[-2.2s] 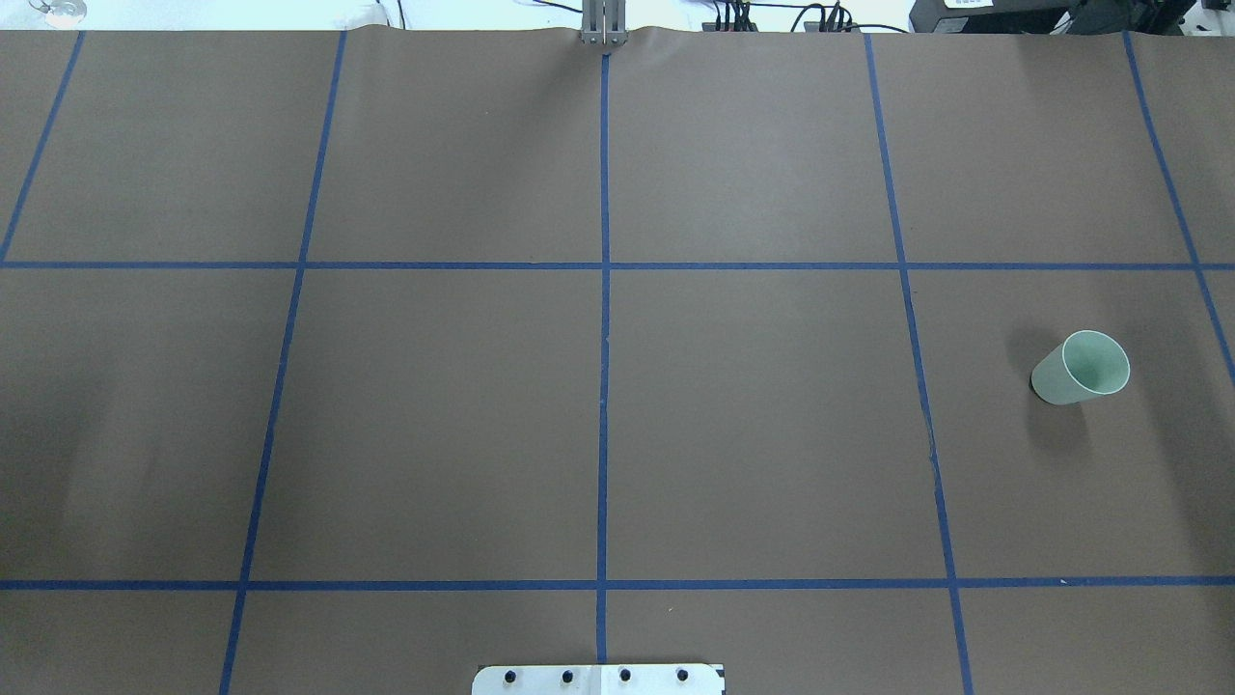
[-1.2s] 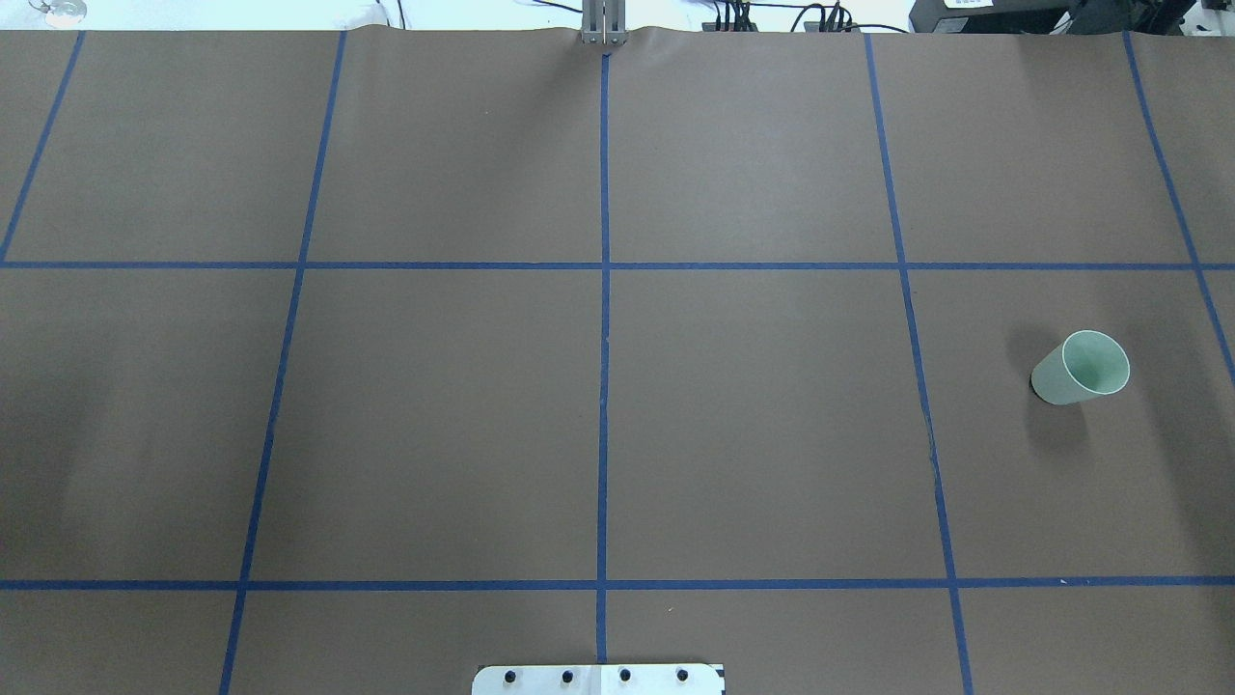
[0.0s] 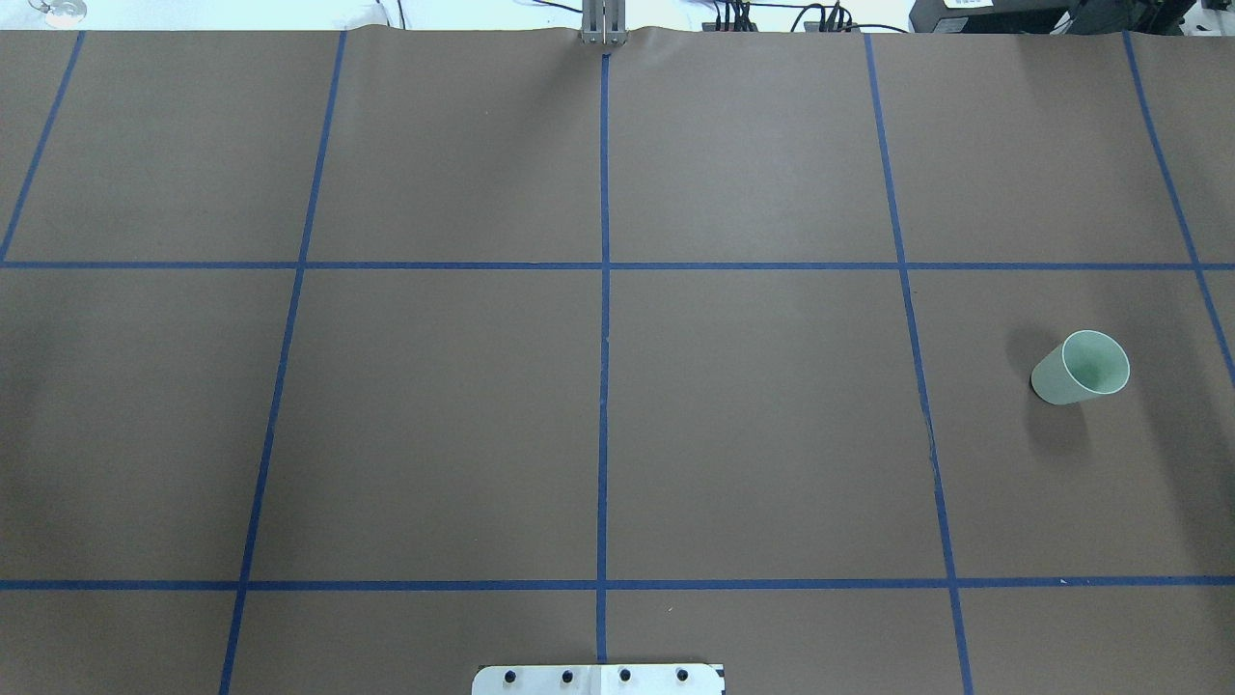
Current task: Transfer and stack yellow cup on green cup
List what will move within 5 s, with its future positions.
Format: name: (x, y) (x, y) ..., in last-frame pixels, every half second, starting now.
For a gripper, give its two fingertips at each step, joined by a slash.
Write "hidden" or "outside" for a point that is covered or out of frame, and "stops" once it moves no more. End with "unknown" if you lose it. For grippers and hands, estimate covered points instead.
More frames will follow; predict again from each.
yellow cup: hidden hidden hidden hidden (237, 12) (390, 107) (511, 200) (523, 234) stops
robot's left gripper: outside outside outside outside outside (398, 65)/(437, 108) (518, 191)/(539, 252) (517, 205)/(536, 266) stops
robot's right gripper: outside outside outside outside outside outside (1149, 69)/(1203, 66) (843, 52)/(911, 78) (641, 115)/(732, 144) (541, 184)/(641, 203) (511, 229)/(610, 241)

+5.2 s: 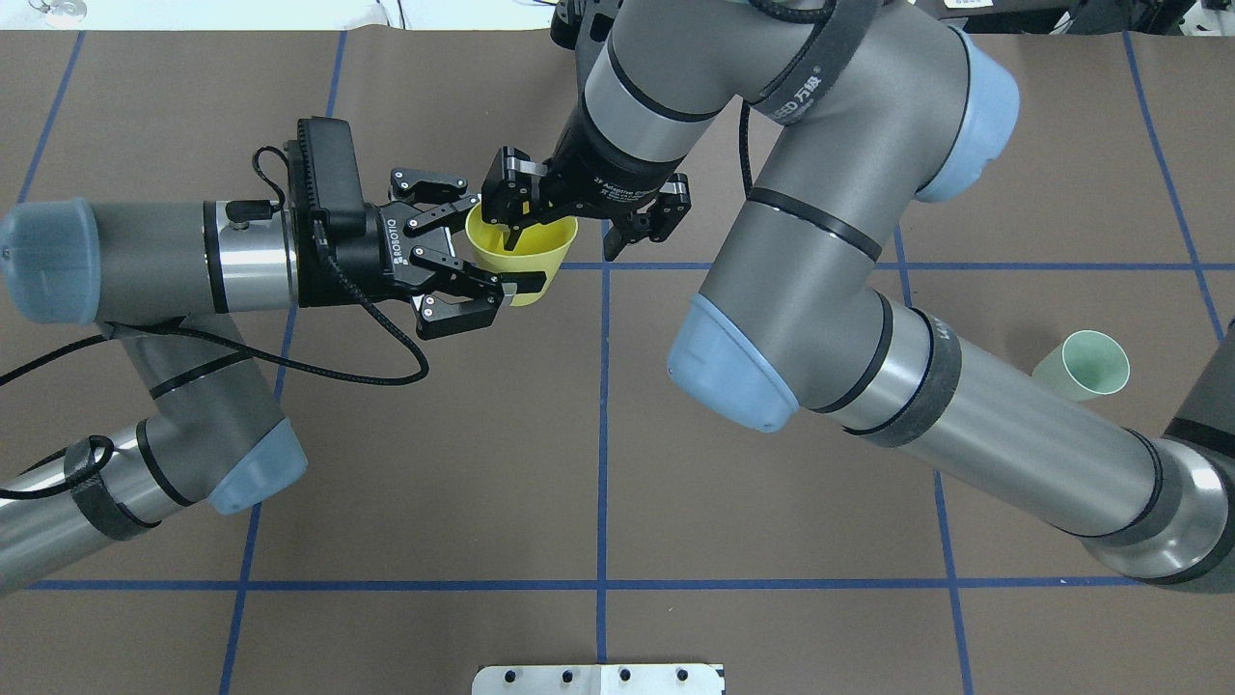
yellow cup: (521, 247) (521, 247) (519, 246) (578, 196) (651, 135) (783, 117) (922, 102) (1046, 98) (1103, 142) (1161, 187) (1175, 271)
robot's left gripper: (517, 213)/(535, 274) (517, 214)/(535, 275) (504, 207)/(529, 292) (499, 212)/(524, 295) (494, 215)/(520, 296) (408, 228)/(444, 287) (204, 189)/(262, 223) outside/(44, 190) outside outside outside
robot's right gripper: (511, 243)/(604, 252) (521, 267)/(583, 269) (548, 263)/(553, 263) (572, 246)/(577, 246) (668, 162)/(672, 163) (821, 103)/(825, 104) (960, 90)/(964, 90) (1074, 110)/(1077, 110) (1140, 141)/(1144, 140) (1174, 197)/(1178, 197) (1192, 280)/(1195, 280)

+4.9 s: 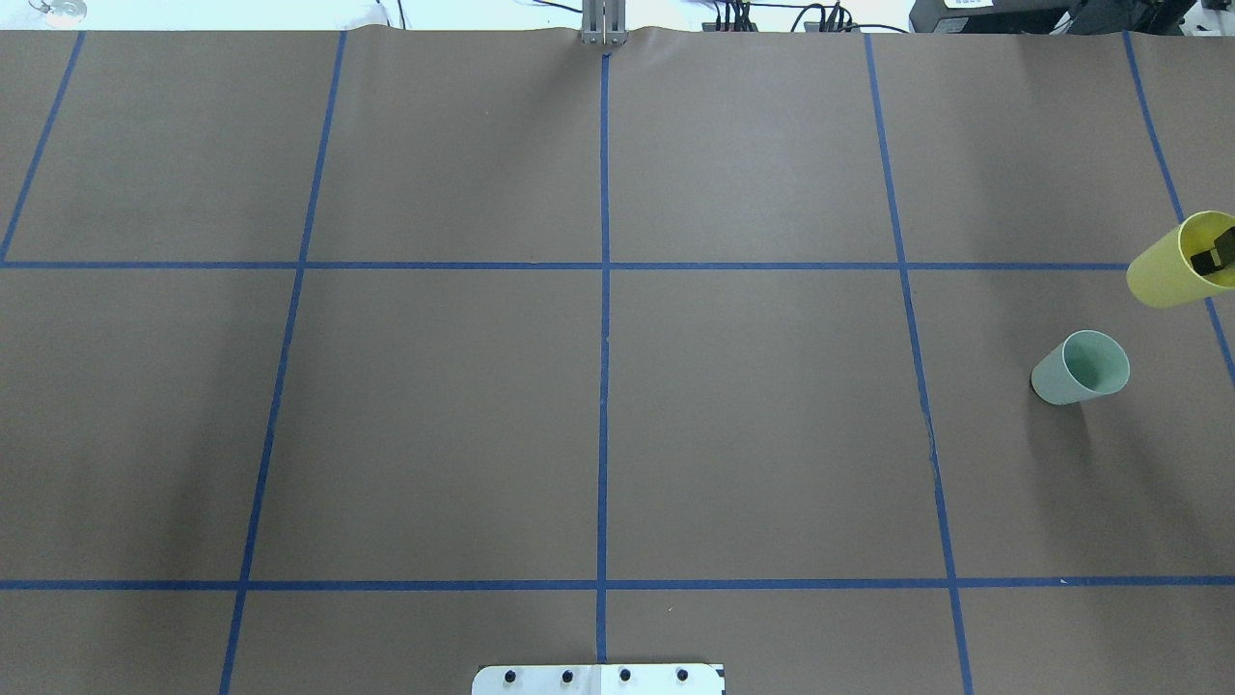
yellow cup: (1185, 261) (1139, 316) (1140, 331) (1130, 335) (1103, 348) (1093, 356) stops
robot's right gripper: (1194, 267)/(1197, 267) (1140, 329)/(1144, 329) (1152, 353)/(1155, 352) (1136, 338)/(1140, 338) (1130, 337)/(1141, 336) (1108, 323)/(1151, 318) (1161, 246)/(1230, 240) outside outside outside outside

